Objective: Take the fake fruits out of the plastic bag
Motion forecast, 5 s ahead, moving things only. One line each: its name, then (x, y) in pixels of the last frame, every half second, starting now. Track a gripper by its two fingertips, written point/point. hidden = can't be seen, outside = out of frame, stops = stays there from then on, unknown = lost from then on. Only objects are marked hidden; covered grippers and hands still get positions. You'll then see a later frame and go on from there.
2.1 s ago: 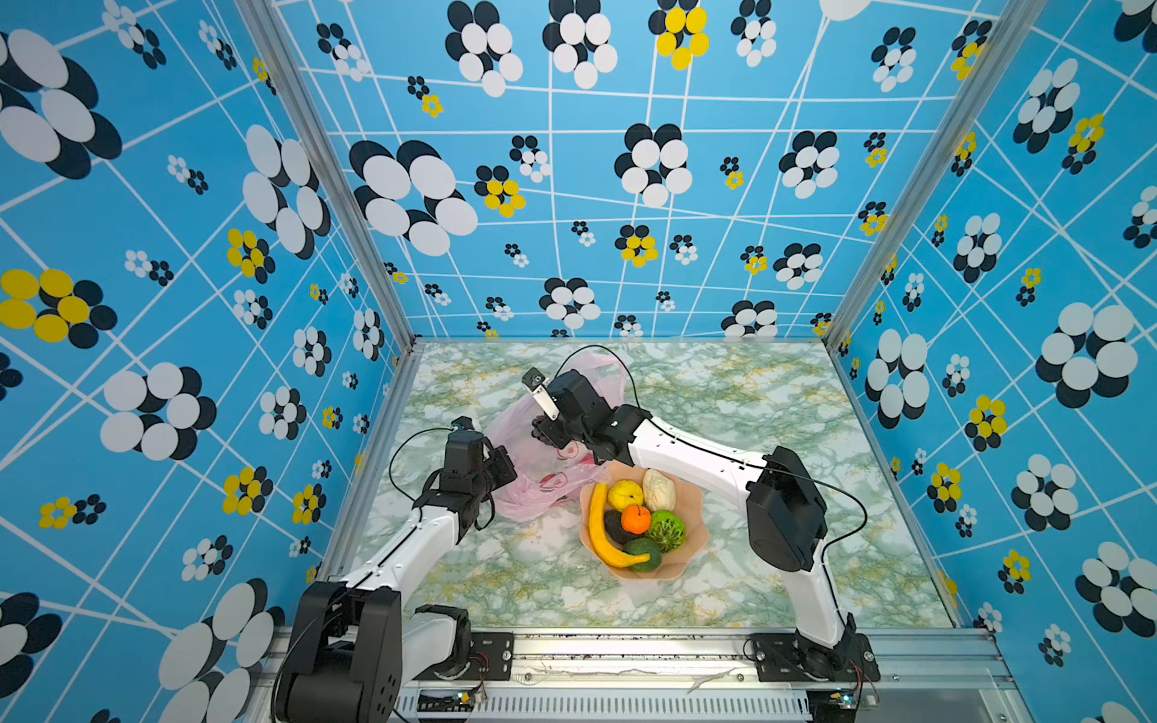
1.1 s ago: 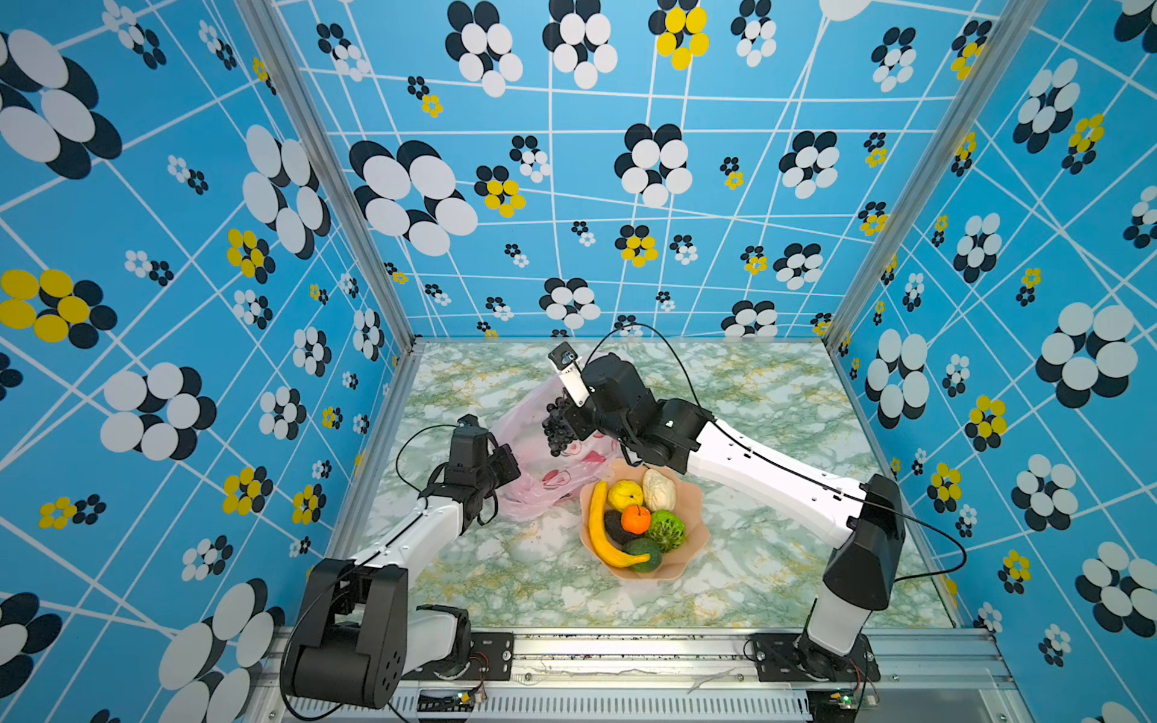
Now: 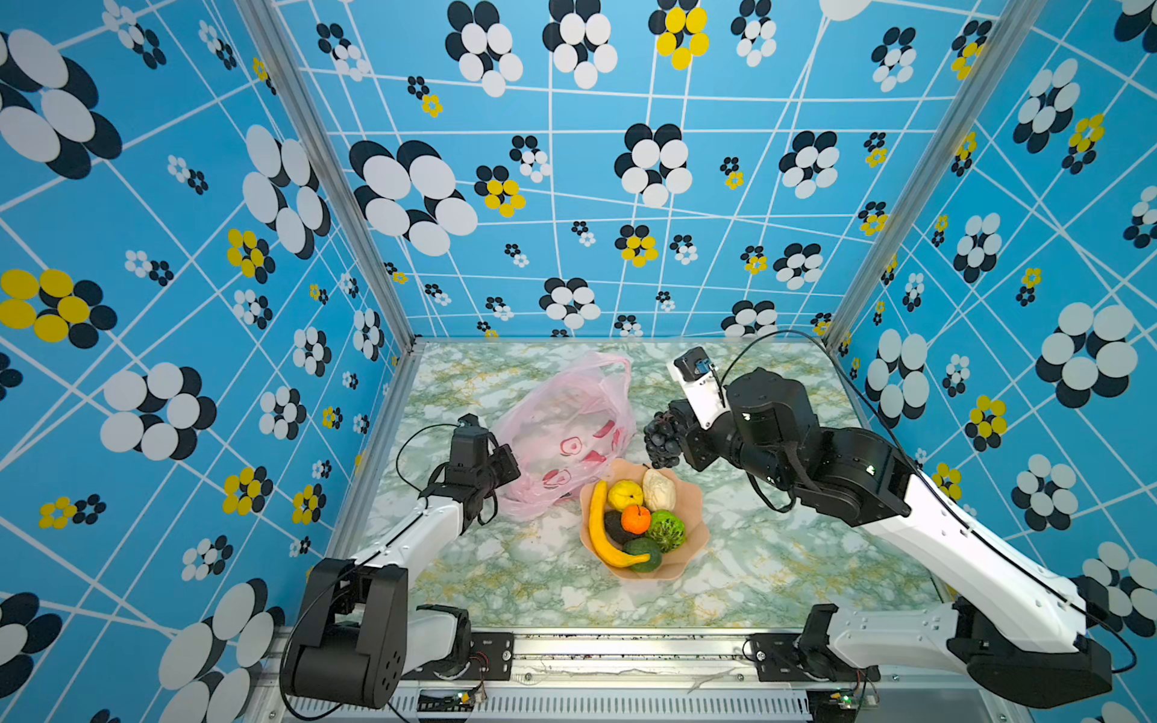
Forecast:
dark grape bunch: (662, 439) (673, 463) (683, 486) (694, 510) (686, 507) (679, 505) stops
robot's right gripper: (670, 407)/(670, 406) (704, 455)/(705, 455) (713, 481)/(714, 481) (707, 489)/(707, 489) (689, 476)/(690, 476) (674, 472)/(674, 472) (665, 464)/(666, 464) (656, 459)/(660, 457) (660, 450)/(660, 450) (658, 445)/(658, 444) (650, 447)/(660, 442)

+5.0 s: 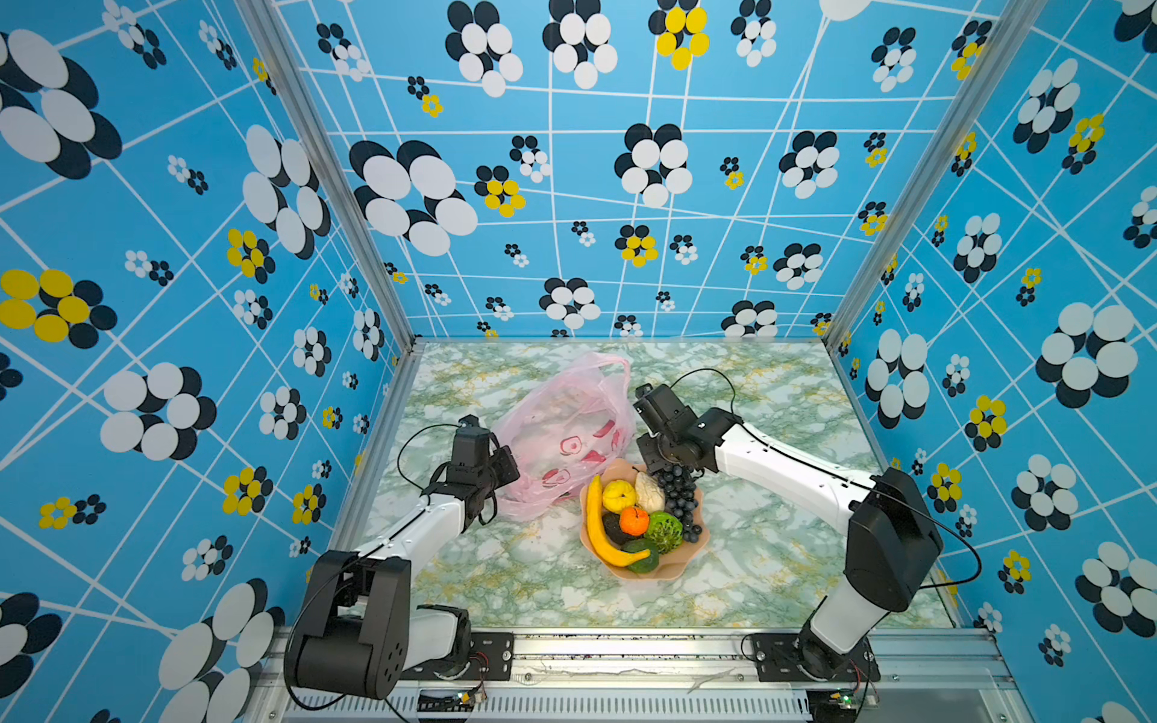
pink plastic bag: (566, 437) (566, 437) (597, 396) (627, 367) stops
dark grape bunch: (678, 497) (678, 495) (674, 490) (674, 490) (674, 490) (674, 490) (674, 490) (670, 480) (665, 468) stops
peach scalloped bowl: (644, 521) (644, 521) (644, 521) (644, 521) (644, 521) (644, 521) (644, 521) (637, 509) (634, 495) stops
yellow banana: (602, 533) (602, 533) (602, 533) (602, 533) (602, 533) (602, 533) (602, 533) (595, 519) (592, 505) stops
round yellow fruit: (620, 495) (620, 495) (620, 495) (620, 495) (620, 495) (620, 495) (620, 495) (616, 484) (612, 471) stops
cream pear: (649, 492) (649, 492) (649, 492) (649, 492) (649, 492) (649, 492) (649, 492) (645, 484) (641, 472) stops
small orange: (634, 521) (634, 521) (634, 521) (634, 521) (634, 521) (634, 521) (634, 521) (628, 509) (624, 495) stops
bumpy green fruit: (665, 530) (665, 530) (665, 530) (665, 530) (665, 530) (665, 530) (665, 530) (657, 520) (653, 507) stops
dark green avocado: (642, 553) (642, 553) (642, 553) (642, 553) (642, 553) (642, 553) (642, 553) (632, 542) (628, 527) stops
dark brown fruit: (615, 526) (615, 526) (615, 526) (615, 526) (615, 526) (615, 526) (615, 526) (608, 514) (605, 500) stops
robot's left gripper: (507, 457)/(507, 457) (507, 454)/(507, 454) (539, 395)/(539, 394) (580, 361)/(581, 361) (565, 369)/(588, 363) (543, 376)/(574, 370) (507, 419)/(540, 409) (482, 429)/(514, 415) (478, 432)/(511, 417) (475, 437)/(507, 422) (455, 449)/(496, 431)
robot's right gripper: (650, 447)/(660, 442) (641, 442)/(680, 425) (683, 446)/(728, 436) (696, 494)/(743, 492) (682, 527)/(727, 516) (675, 574)/(719, 555) (654, 594)/(693, 577) (639, 578)/(671, 566) (631, 556)/(663, 548) (628, 557)/(668, 547) (683, 534)/(730, 526)

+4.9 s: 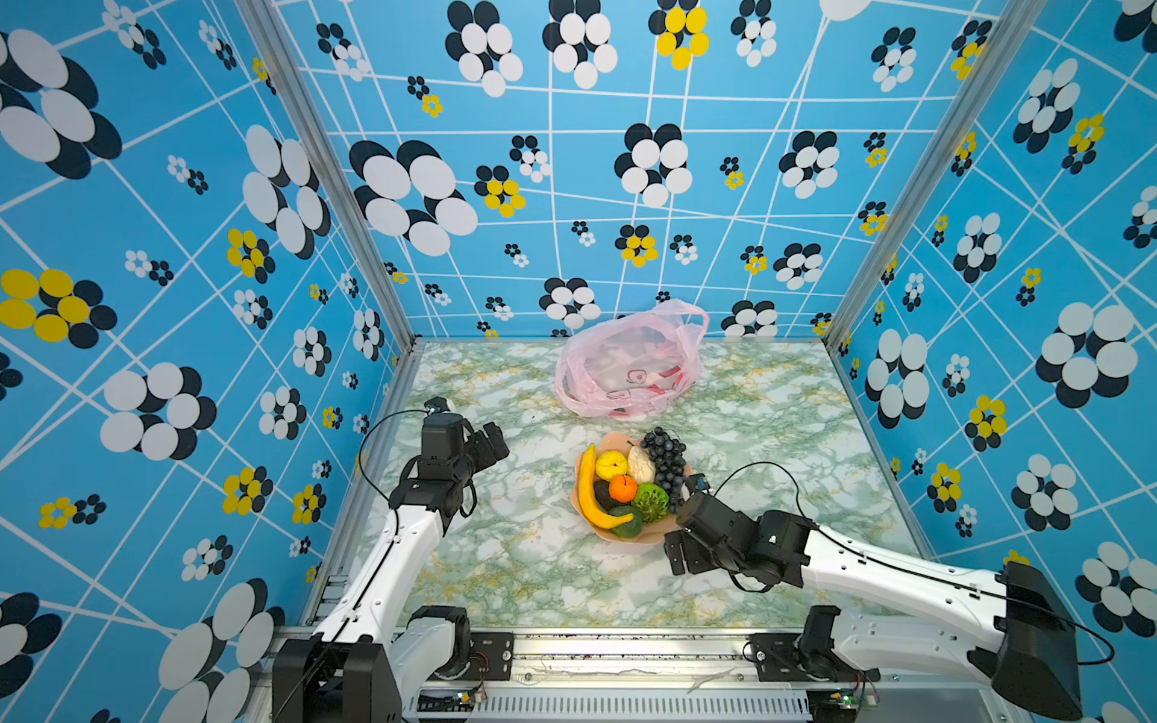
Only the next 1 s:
robot's left gripper: (459, 446)/(499, 429) (436, 448)/(480, 434) (442, 449)/(487, 445)
robot's right gripper: (667, 548)/(712, 537) (750, 453)/(801, 462) (755, 456)/(802, 457)

